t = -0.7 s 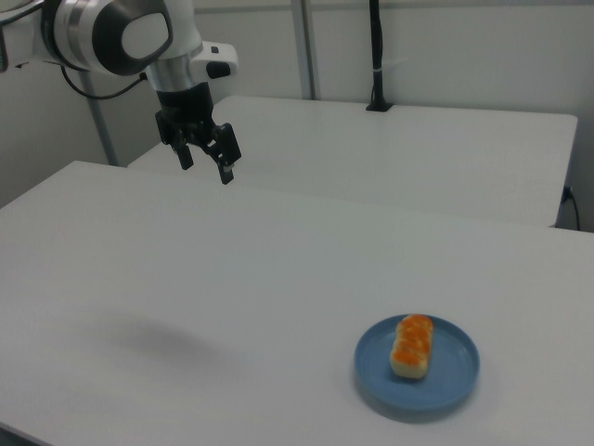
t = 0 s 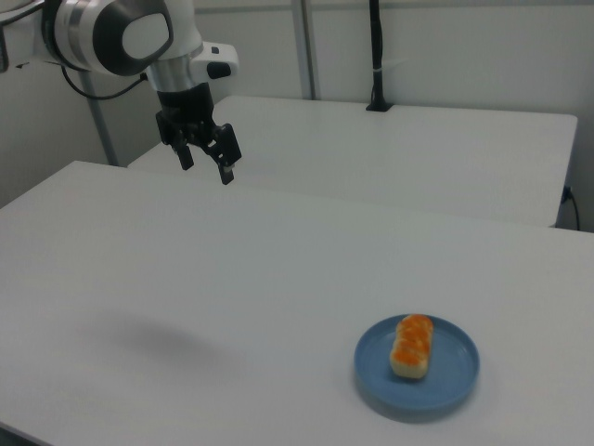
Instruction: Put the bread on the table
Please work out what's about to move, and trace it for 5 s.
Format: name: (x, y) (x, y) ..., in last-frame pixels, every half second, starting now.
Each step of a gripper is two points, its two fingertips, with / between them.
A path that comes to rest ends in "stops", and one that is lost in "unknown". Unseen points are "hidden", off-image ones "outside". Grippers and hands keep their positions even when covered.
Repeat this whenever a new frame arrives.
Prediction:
gripper: (227, 182)/(191, 169) (228, 182)/(191, 169) (228, 182)/(192, 169) (229, 182)/(192, 170) (229, 183)/(192, 170) (229, 183)/(192, 170) (229, 183)/(192, 170) (229, 183)/(193, 170) (236, 183)/(199, 172) (293, 194)/(243, 191) (372, 258)/(318, 254)

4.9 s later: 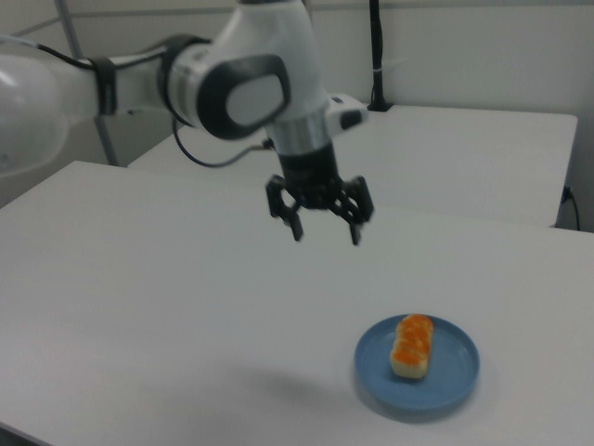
golden bread loaf: (412, 347) (412, 347) (412, 347) (412, 337) (414, 320) (445, 346) (476, 372) (507, 398) (512, 406) (515, 414) (518, 422)
gripper: (356, 242)/(303, 239) (422, 313)/(369, 306) (438, 355)/(386, 347) (430, 376)/(398, 368) (425, 348)/(397, 341) (491, 390)/(457, 383) outside/(501, 439) (532, 431)/(497, 424) outside outside (482, 363)/(418, 339)

